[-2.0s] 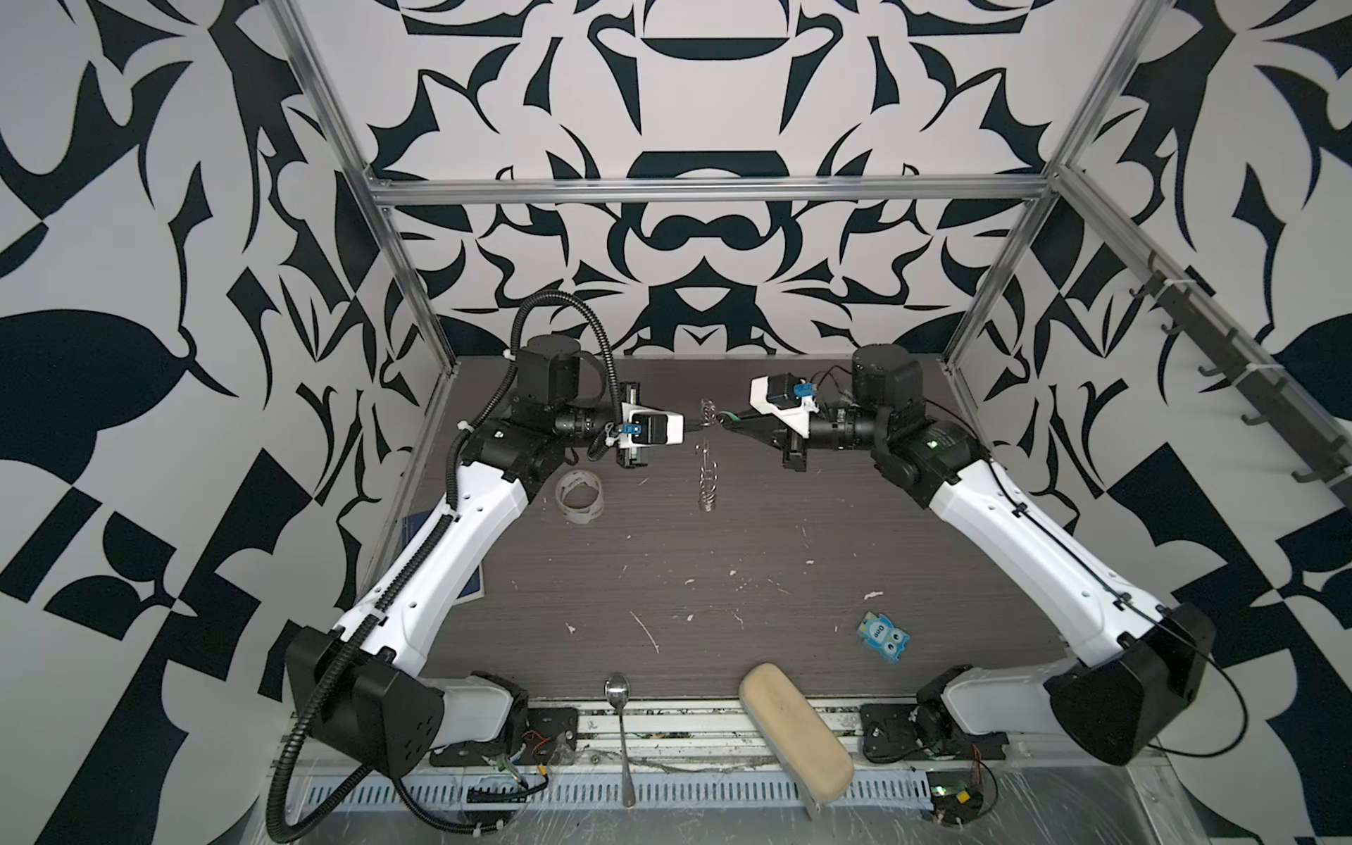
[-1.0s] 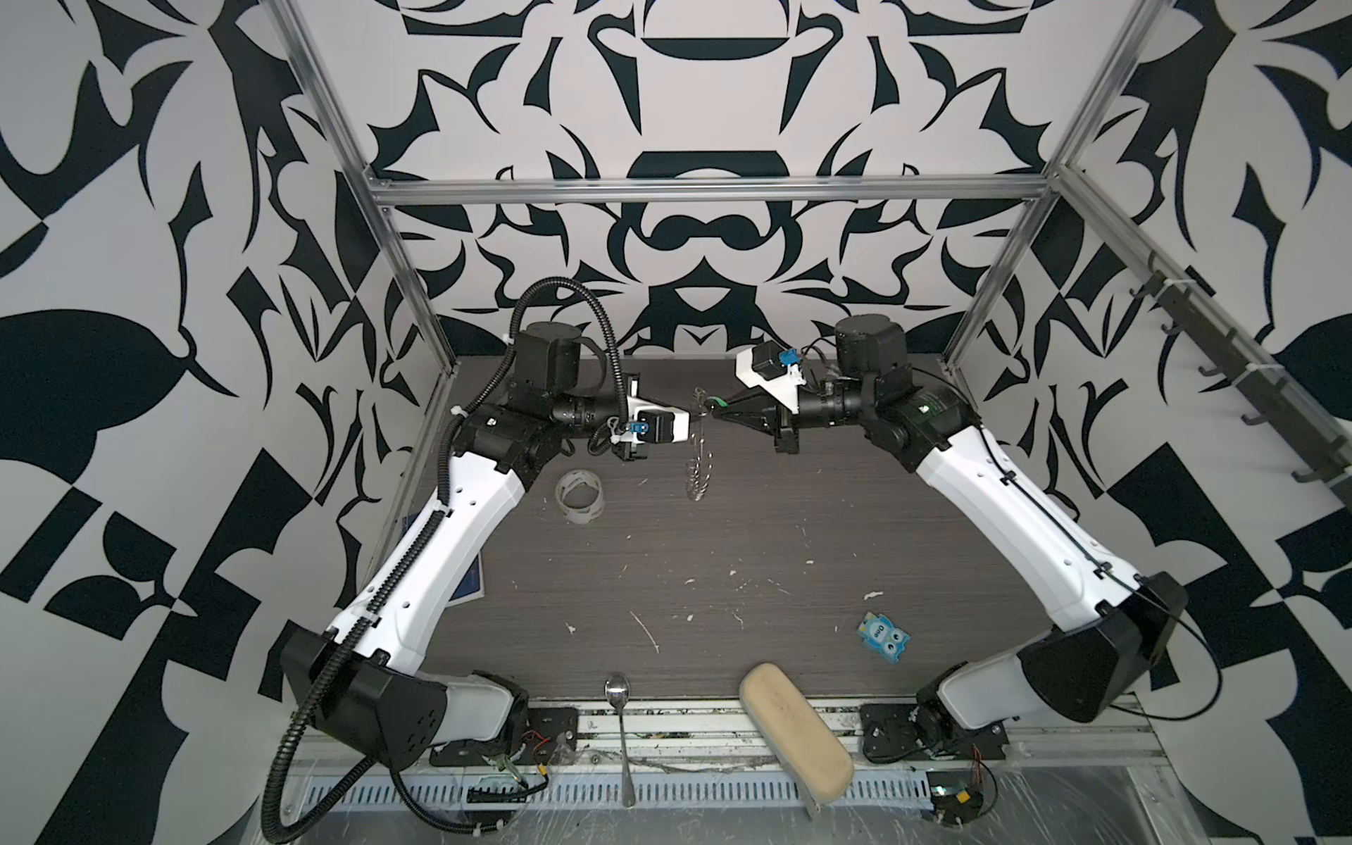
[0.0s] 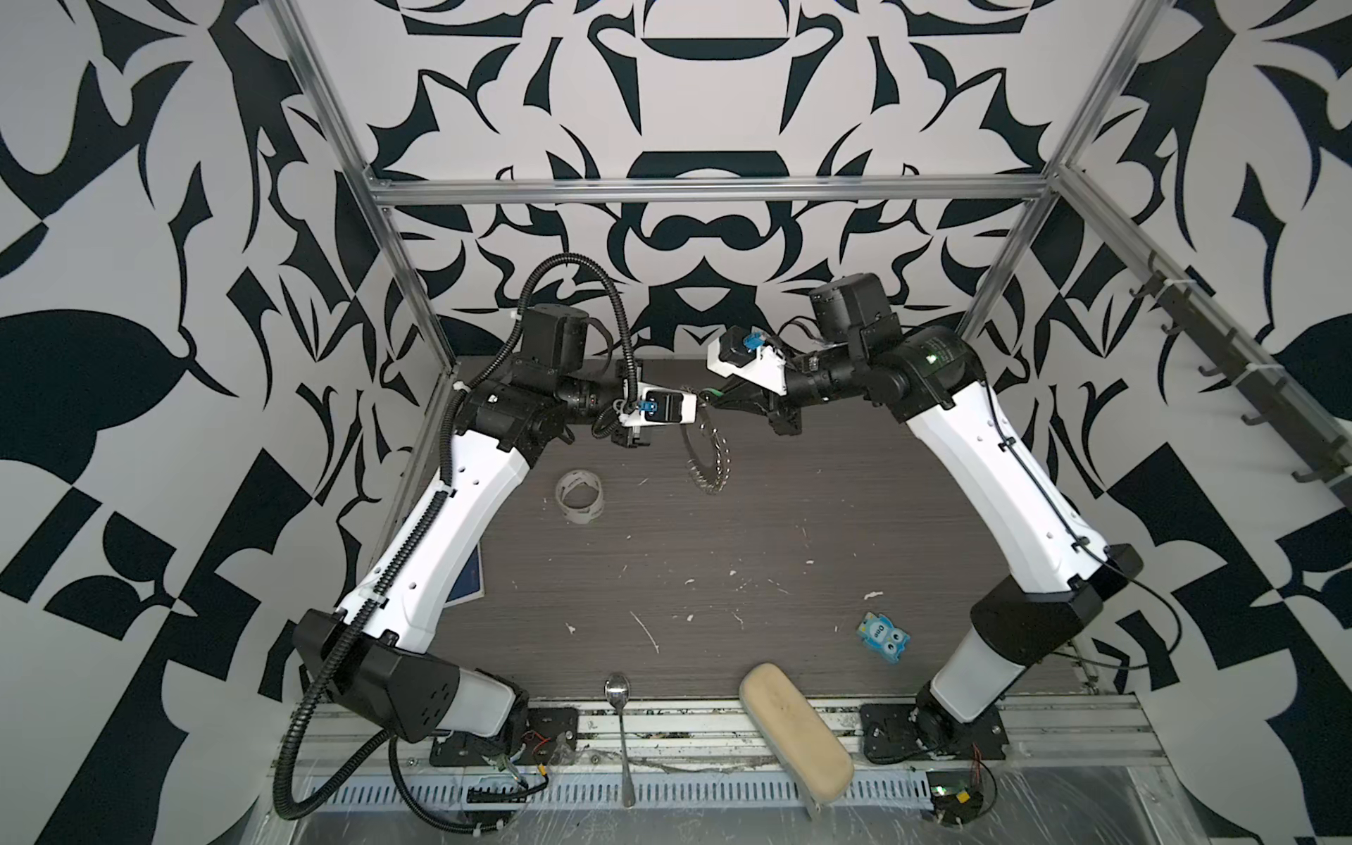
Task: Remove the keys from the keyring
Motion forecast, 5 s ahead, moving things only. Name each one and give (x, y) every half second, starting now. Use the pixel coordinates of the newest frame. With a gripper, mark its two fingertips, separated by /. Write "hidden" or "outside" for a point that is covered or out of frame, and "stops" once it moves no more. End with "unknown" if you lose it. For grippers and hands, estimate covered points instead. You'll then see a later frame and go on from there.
large metal keyring with small rings: (703, 444) (712, 431) (729, 387) (736, 363) (740, 346) (744, 330) stops
key with green tag: (708, 395) (711, 384) hidden hidden hidden hidden hidden hidden (756, 281) stops
robot's left gripper: (701, 408)/(701, 408) (710, 404)/(710, 404) (729, 350)/(729, 350) (740, 292)/(740, 292) (740, 278)/(740, 278) (743, 281)/(743, 281) (750, 284)/(750, 284) (743, 275)/(743, 275) stops
robot's right gripper: (711, 403)/(711, 403) (716, 399)/(716, 398) (733, 344)/(733, 343) (743, 285)/(743, 284) (744, 268)/(744, 265) (738, 271)/(740, 251) (730, 258)/(738, 227) (743, 252)/(759, 213) (770, 239)/(816, 179) (774, 302)/(817, 253) (762, 307)/(816, 260)

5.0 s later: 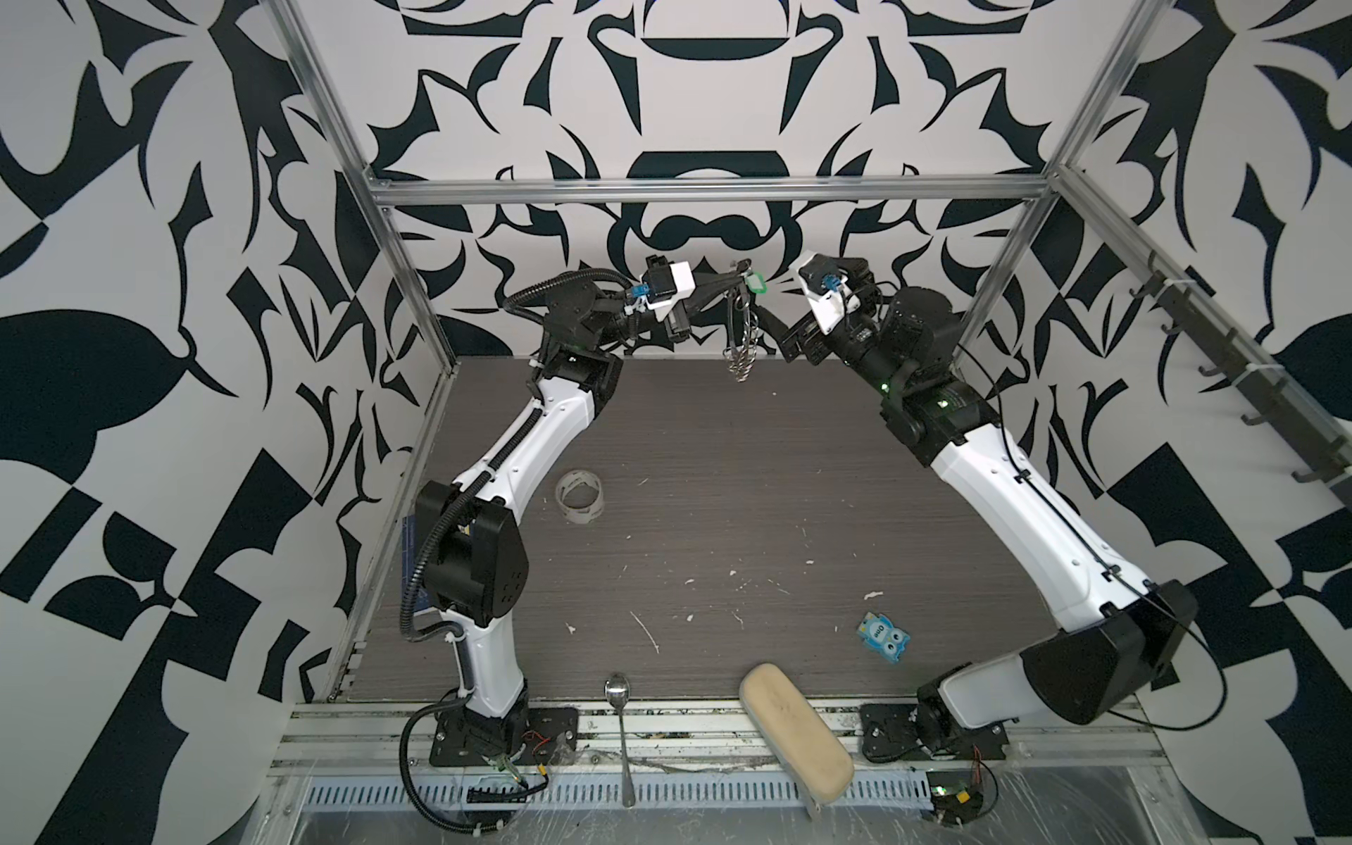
key with green tag: (754, 283) (754, 287) (751, 293) (748, 298) (745, 299) (741, 298) hidden hidden hidden (718, 273) (718, 266)
robot's left gripper: (737, 274)/(737, 274) (736, 278)/(736, 278) (733, 286)/(733, 286) (733, 291)/(733, 291) (732, 303)/(732, 303) (731, 302)/(731, 302) (728, 294)/(728, 294) stops
robot's right gripper: (762, 307)/(816, 260) (742, 315)/(787, 264) (746, 316)/(766, 281) (743, 308)/(749, 297) (761, 303)/(761, 302) (749, 289)/(749, 289) (730, 283)/(730, 282) (725, 275)/(725, 274) (716, 265)/(716, 264) (712, 258)/(712, 256) (713, 259)/(714, 243)

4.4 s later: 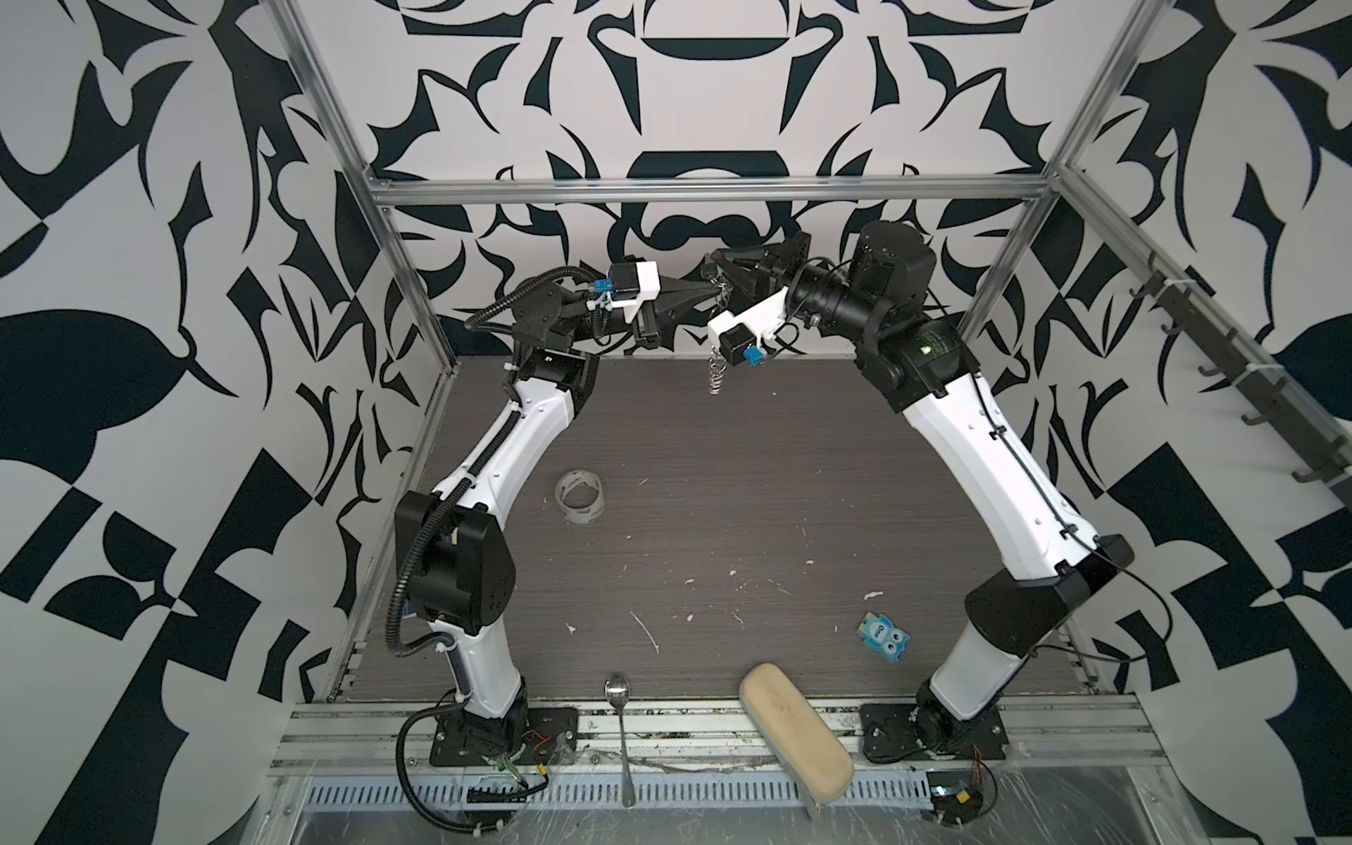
key with green tag: (718, 275) (718, 268) (718, 260) (708, 255) (699, 250) (704, 263) (704, 266) (703, 272) stops
robot's right gripper: (712, 258)/(712, 257) (713, 260)/(713, 246) (712, 253)/(716, 232) (694, 245)/(701, 219) (699, 239)/(707, 210) (725, 232)/(736, 203) (768, 255)/(774, 232) (752, 281)/(755, 264) (731, 292)/(734, 276) (724, 294)/(725, 286) (724, 291)/(724, 291)

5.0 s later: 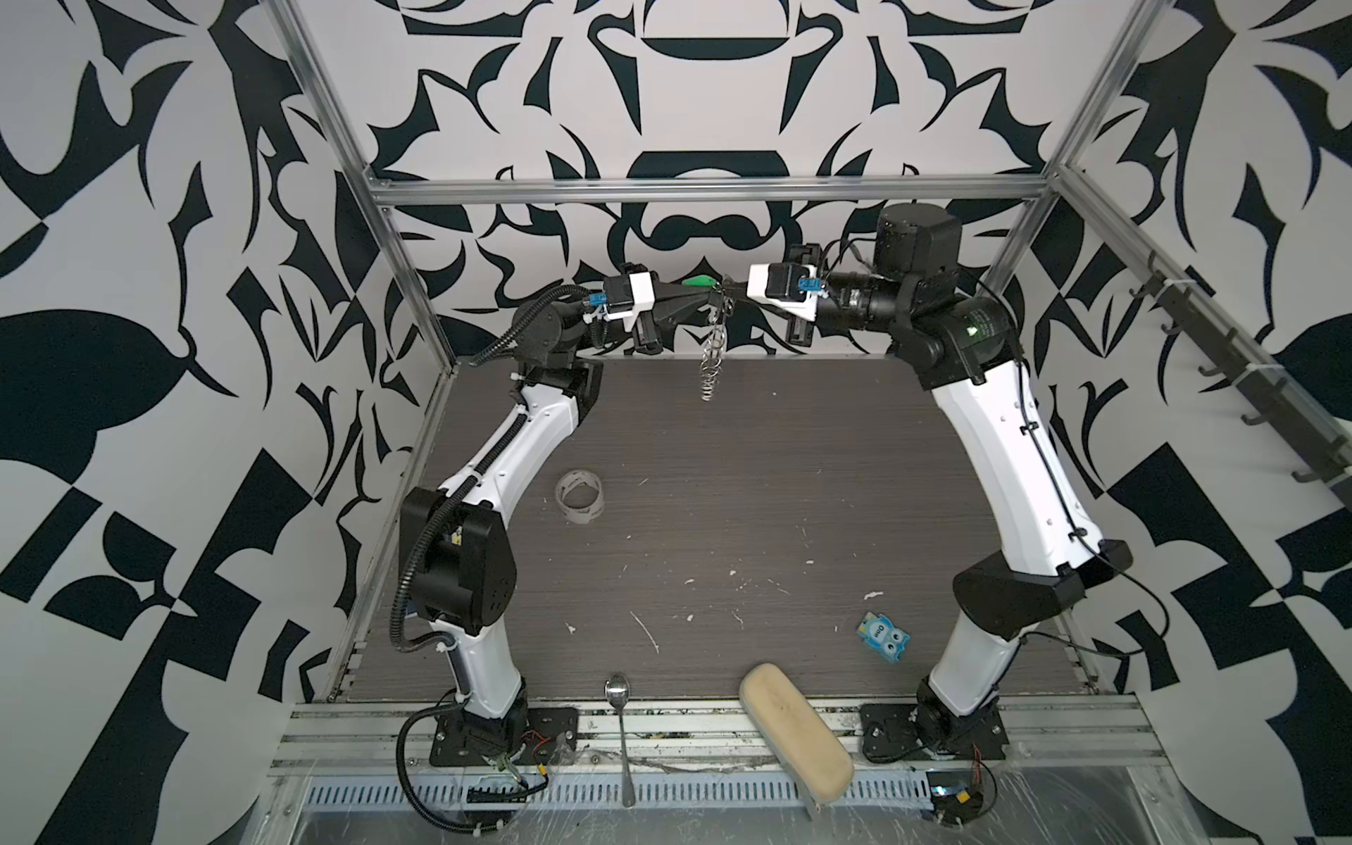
large metal keyring with small rings: (714, 349) (701, 396) (684, 446) (729, 465) (745, 474) (746, 465) (734, 469) (732, 477) (731, 486) (724, 495) (730, 510)
key with green tag: (701, 281) hidden hidden hidden hidden hidden hidden hidden hidden hidden (718, 484)
robot's left gripper: (715, 287)/(715, 291) (654, 321)/(664, 344) (622, 364)/(641, 390) (624, 421)/(642, 435) (627, 434)/(645, 442) (666, 436)/(683, 445) (682, 447)/(695, 477) (695, 452)/(703, 480) (714, 451)/(718, 473) stops
robot's right gripper: (724, 291)/(724, 291) (725, 311)/(725, 311) (704, 413)/(704, 413) (736, 432)/(736, 432) (753, 444)/(753, 444) (751, 440)/(751, 440) (738, 435)/(738, 435) (734, 448)/(734, 448) (729, 461)/(729, 461) stops

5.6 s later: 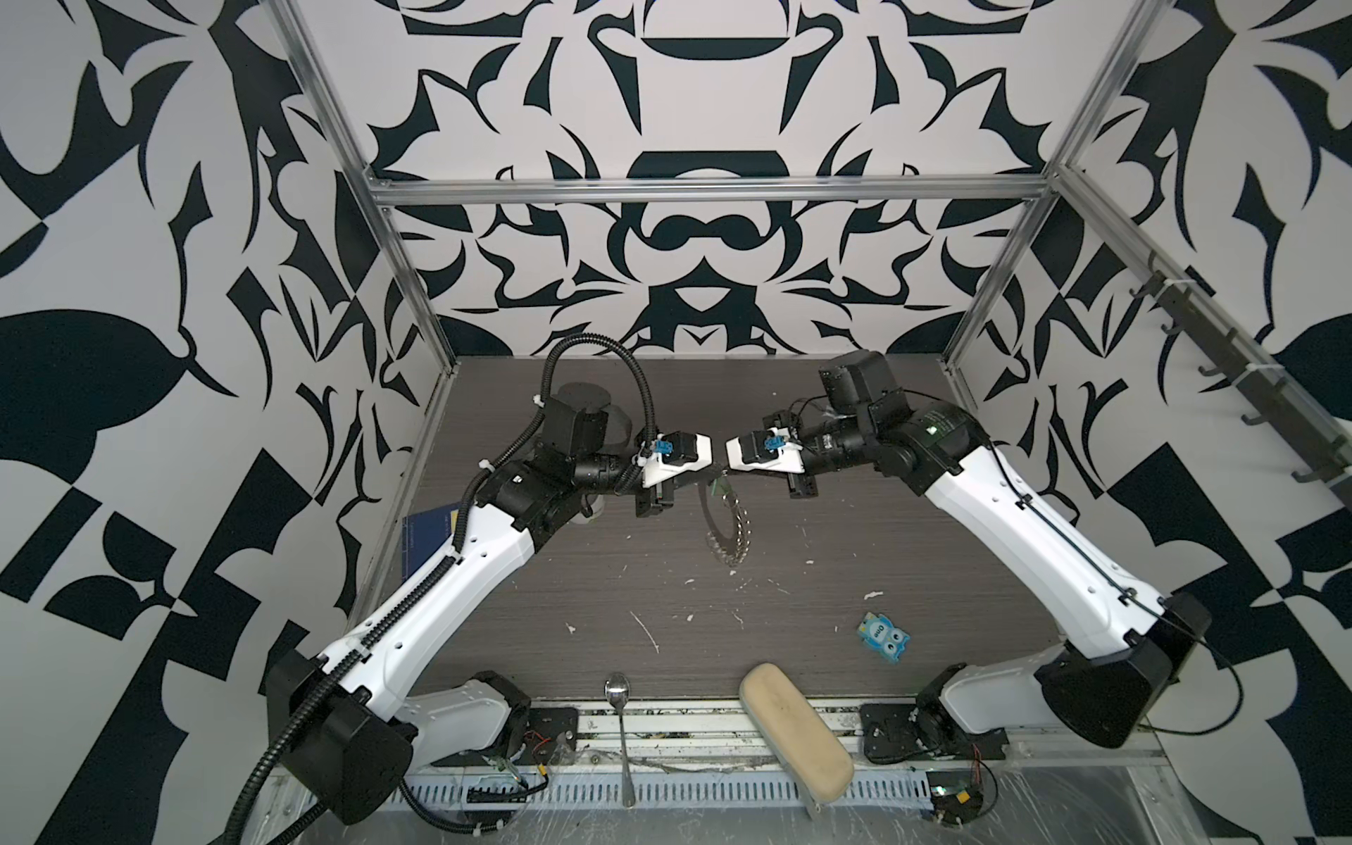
large metal keyring with small rings: (725, 515) (714, 503) (709, 503) (703, 503) (720, 501) (712, 484) (707, 499) (705, 500) (703, 499) (701, 494) (698, 489)
key with green tag: (718, 488) (720, 486) hidden hidden (706, 473) (706, 477) (702, 478) (693, 475) (688, 472) (694, 466) (689, 459)
robot's left gripper: (717, 471)/(717, 471) (714, 471)/(714, 471) (713, 461)/(713, 461) (709, 455)/(709, 455) (709, 455)/(709, 455) (709, 455)/(709, 455) (709, 456)/(709, 456) (702, 458)/(702, 458) (695, 454)/(695, 454) (691, 452)/(691, 452) (688, 443)/(688, 443)
robot's right gripper: (727, 471)/(727, 471) (734, 469)/(734, 469) (732, 464)/(732, 464) (731, 471)/(731, 455) (722, 465)/(722, 451) (719, 460)/(719, 451) (710, 471)/(709, 456) (708, 468)/(708, 464) (706, 461)/(706, 461) (713, 451)/(713, 451) (713, 444)/(713, 444)

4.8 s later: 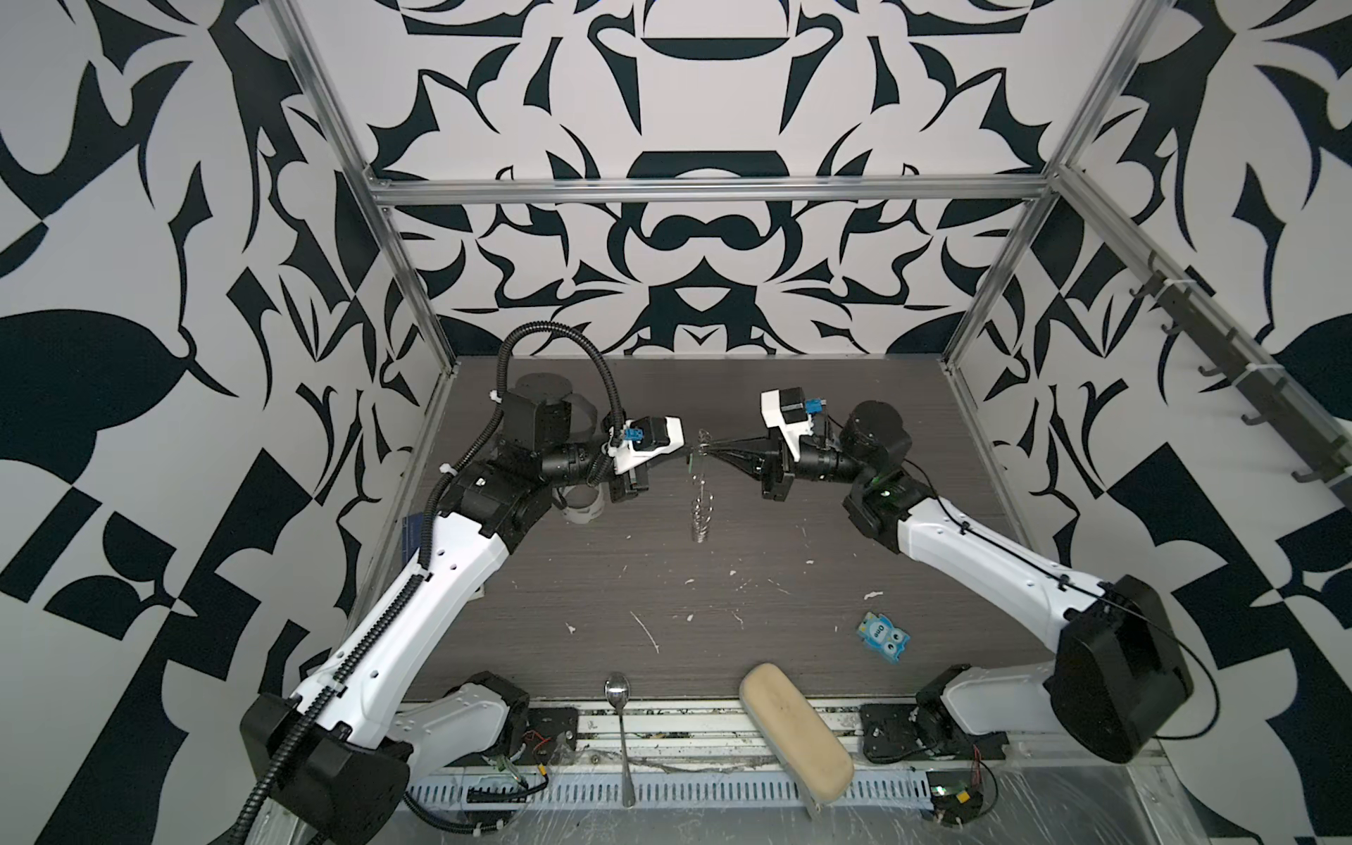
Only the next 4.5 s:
robot's right gripper: (712, 445)/(712, 445) (713, 446)/(713, 446) (712, 450)/(713, 443) (712, 452)/(714, 435) (703, 451)/(702, 430) (693, 463)/(690, 441) (690, 470)/(687, 449) (694, 468)/(692, 452) (689, 455)/(689, 455) (689, 446)/(689, 446)

